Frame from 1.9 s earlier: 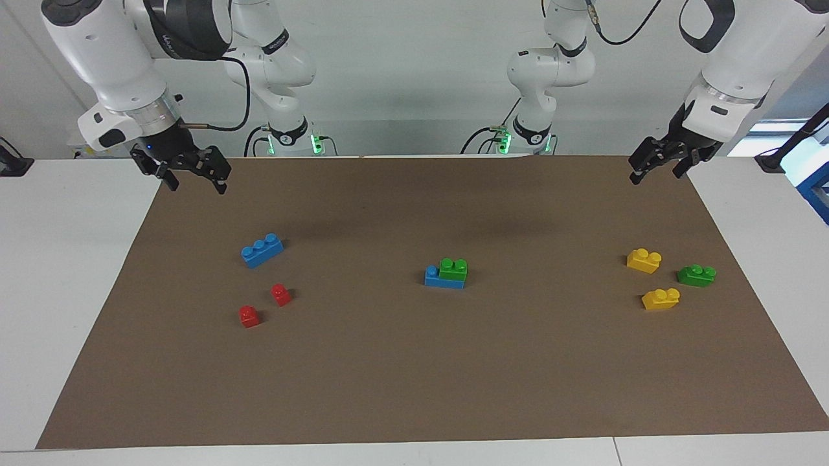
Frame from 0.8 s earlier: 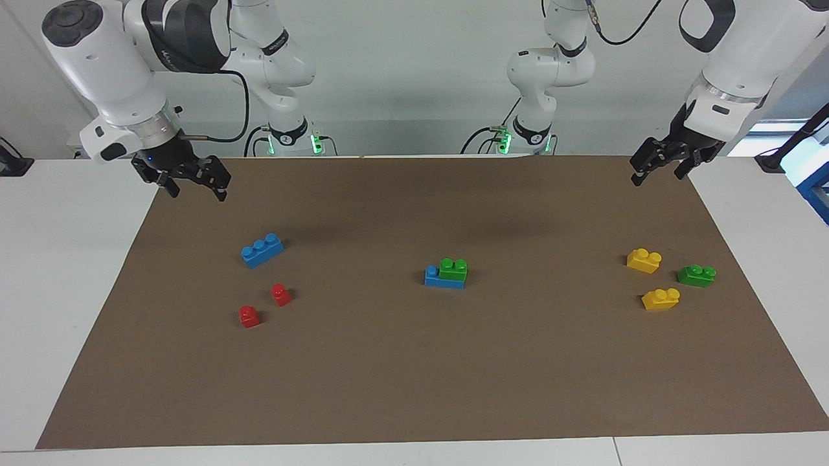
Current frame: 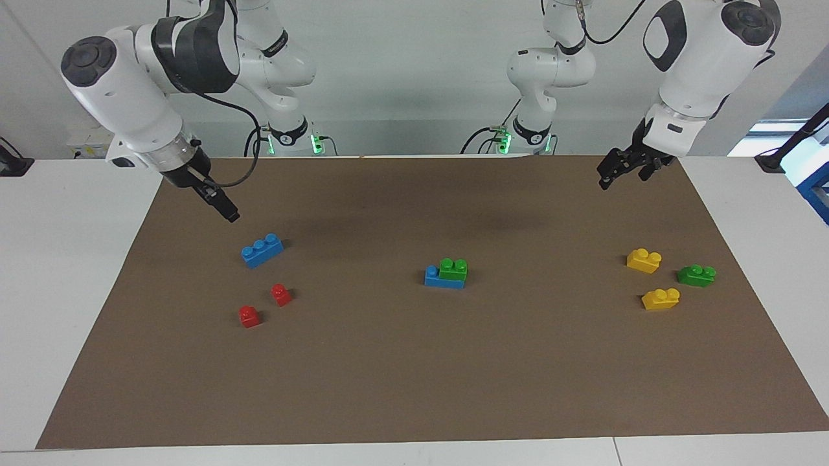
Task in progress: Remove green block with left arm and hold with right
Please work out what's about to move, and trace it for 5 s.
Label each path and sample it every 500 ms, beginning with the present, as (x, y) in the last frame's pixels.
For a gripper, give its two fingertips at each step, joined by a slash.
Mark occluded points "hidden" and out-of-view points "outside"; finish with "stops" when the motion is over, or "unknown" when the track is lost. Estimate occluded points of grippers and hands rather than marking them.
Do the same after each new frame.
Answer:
robot's left gripper: (602, 188)/(638, 178) (567, 196)/(589, 175) (547, 212)/(553, 185) (522, 215)/(523, 188) (501, 229)/(495, 201) (492, 241)/(486, 212) (483, 253)/(475, 223) (481, 261)/(472, 231) (477, 273)/(467, 243) (472, 281)/(462, 250) (470, 286)/(460, 255)
robot's right gripper: (222, 194)/(241, 221) (279, 205)/(279, 240) (317, 228)/(319, 263) (360, 243)/(365, 278) (379, 247)/(386, 281) (402, 250)/(409, 282) (417, 256)/(421, 289) (428, 256)/(432, 288) (433, 260)/(436, 292) (433, 263)/(436, 295) (438, 271)/(440, 291)

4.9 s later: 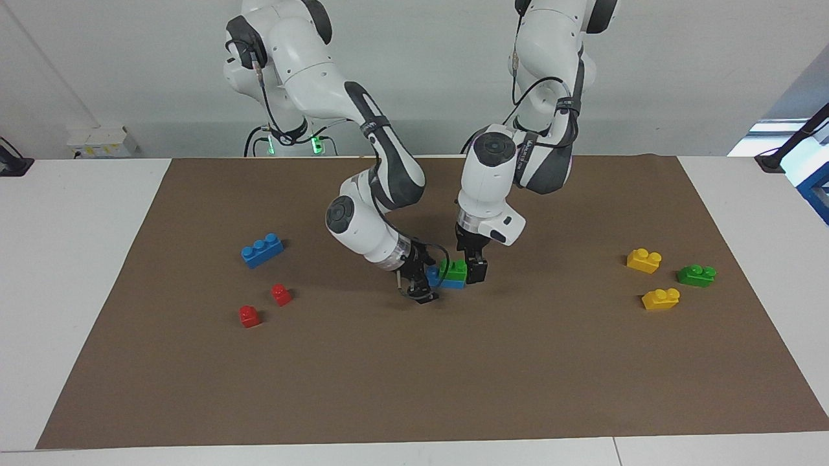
green block: (453, 269) (453, 271) (453, 272) (452, 272) (452, 272) (454, 269) (457, 264) (476, 249) (507, 235) (544, 226) (586, 230)
long blue block: (444, 278) (444, 279) (444, 280) (444, 281) (445, 281) (446, 281) (446, 281) (446, 281) (440, 279) (409, 269) (354, 250)
robot's left gripper: (471, 284)/(461, 254) (470, 287)/(460, 257) (469, 289)/(457, 259) (467, 290)/(456, 260) (462, 285)/(455, 267) (459, 282)/(456, 271) (462, 277)/(458, 266) (486, 258)/(482, 246) (524, 242)/(523, 229) (574, 235)/(575, 223) (609, 244)/(612, 233)
robot's right gripper: (434, 268)/(437, 296) (440, 277)/(441, 288) (440, 277)/(441, 289) (440, 278)/(441, 289) (440, 278)/(441, 289) (440, 279)/(441, 291) (441, 279)/(442, 290) (441, 279)/(442, 290) (438, 280)/(439, 292) (368, 256)/(368, 269) (337, 246)/(339, 258)

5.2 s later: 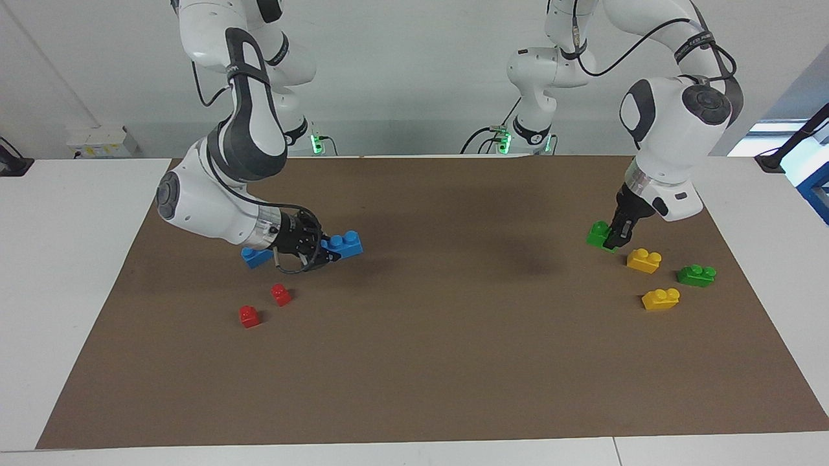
green block: (601, 236) (605, 247) (606, 261) (606, 272) (604, 279) stops
long blue block: (342, 246) (308, 243) (300, 242) (295, 244) (291, 248) (291, 252) (293, 261) (296, 267) stops
robot's left gripper: (611, 251)/(614, 240) (611, 257)/(615, 247) (612, 271)/(616, 261) (613, 282)/(616, 272) (609, 290)/(613, 280) (612, 291)/(616, 281) (610, 294)/(617, 277) (612, 294)/(624, 270) (634, 270)/(652, 247) (646, 230)/(677, 216) (638, 190)/(678, 182)
robot's right gripper: (331, 244)/(335, 255) (300, 243)/(303, 255) (296, 241)/(299, 252) (290, 244)/(293, 254) (283, 248)/(287, 258) (286, 253)/(289, 263) (288, 261)/(292, 271) (290, 265)/(293, 276) (283, 258)/(291, 284) (293, 256)/(301, 284) (293, 243)/(300, 271)

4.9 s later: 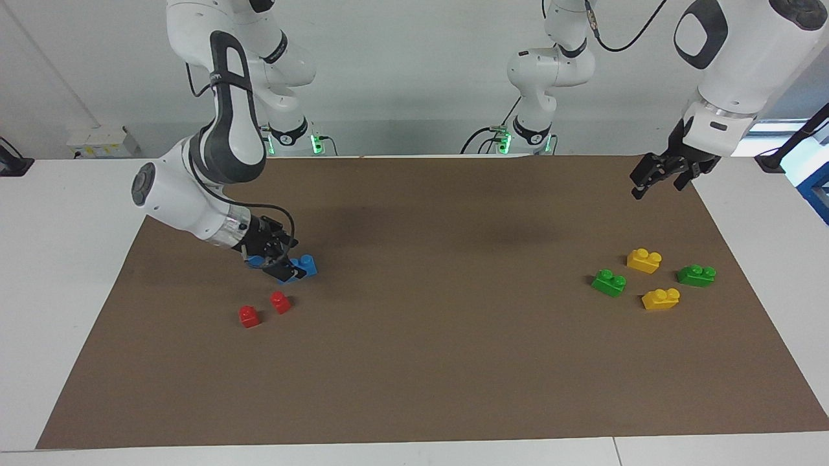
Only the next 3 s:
robot's left gripper: (639, 195)/(678, 187) (628, 175)/(671, 170) stops
robot's right gripper: (296, 246)/(304, 274) (269, 237)/(279, 262) (212, 212)/(235, 231) (213, 218)/(251, 226) (200, 204)/(242, 204) (198, 197)/(241, 197) (190, 191)/(234, 192)

